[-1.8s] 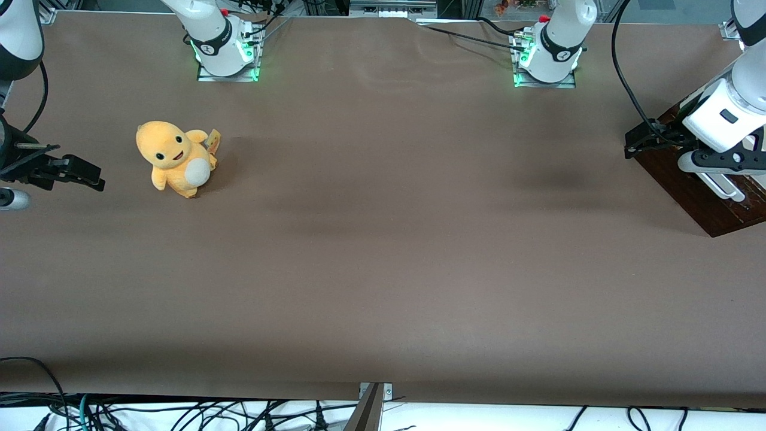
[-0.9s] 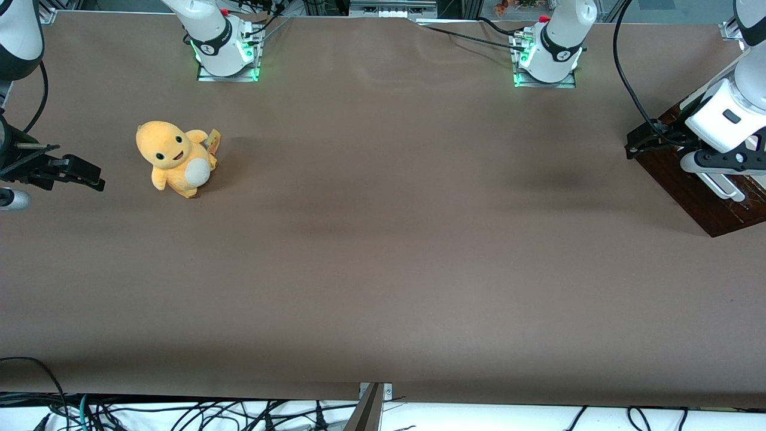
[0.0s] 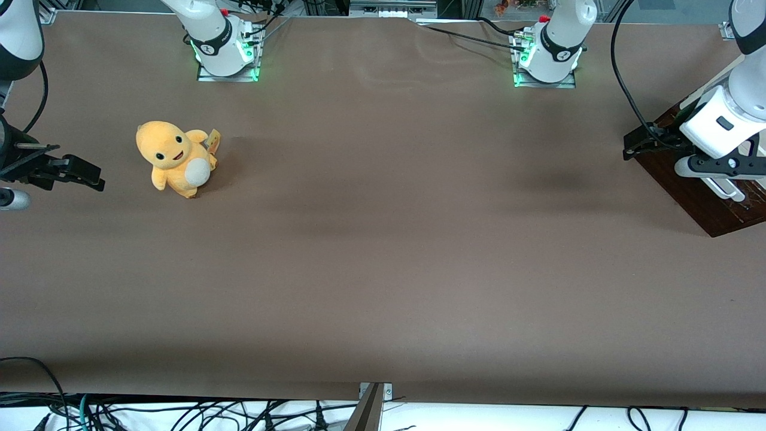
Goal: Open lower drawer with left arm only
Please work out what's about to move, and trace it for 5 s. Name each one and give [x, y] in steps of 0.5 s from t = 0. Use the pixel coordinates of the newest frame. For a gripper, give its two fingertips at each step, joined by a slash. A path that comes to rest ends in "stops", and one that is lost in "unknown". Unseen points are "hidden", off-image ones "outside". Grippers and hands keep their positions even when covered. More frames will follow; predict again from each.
gripper: [625, 156]/[671, 158] [623, 156]/[668, 157] [642, 152]/[688, 151] [648, 160]/[696, 150] [637, 162]/[680, 144] [636, 168]/[668, 152] [662, 168]/[690, 153] [672, 167]/[690, 157] [686, 169]/[704, 160] stops

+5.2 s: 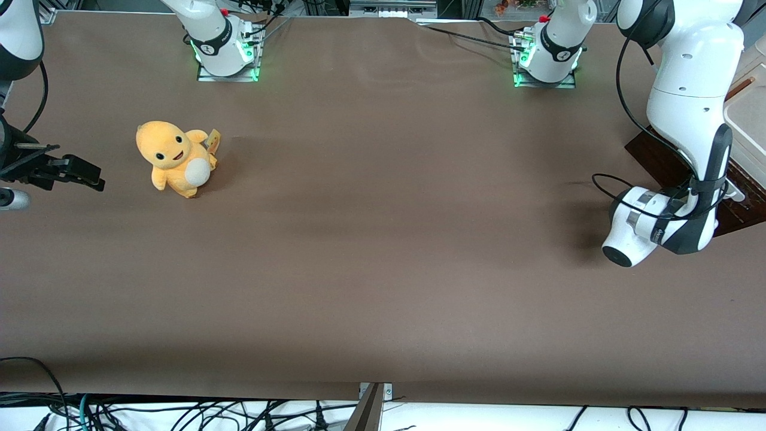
dark wooden lower drawer with white handle: [736, 163] [736, 163] [736, 163] [734, 164] [730, 167] [725, 170] [721, 173] stops
gripper: [695, 175]/[710, 167] [699, 172]/[706, 168] [700, 172]/[706, 169] [700, 172]/[705, 169] [695, 175]/[701, 172] [691, 178]/[696, 175] [686, 182]/[691, 179] stops

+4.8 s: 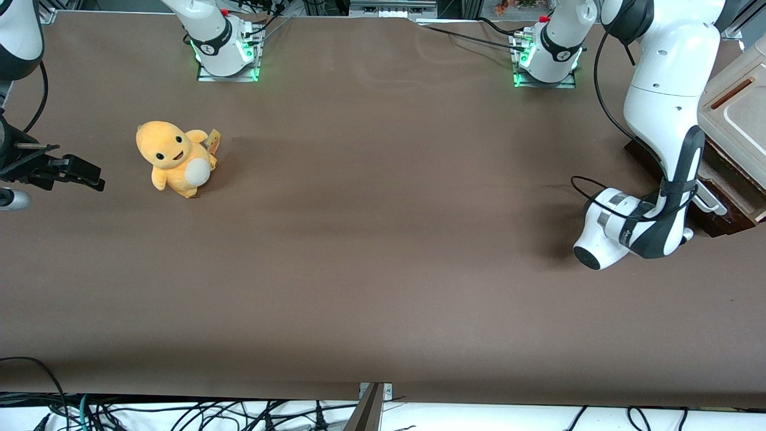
gripper: [683, 185]/[689, 182] [681, 185]/[687, 183] [680, 186]/[686, 183] [673, 190]/[692, 180] [667, 195]/[694, 181] [655, 194]/[688, 178] [643, 189]/[686, 171] [638, 176]/[684, 162] [629, 163]/[676, 155] [618, 151]/[664, 150] [632, 151]/[677, 150]

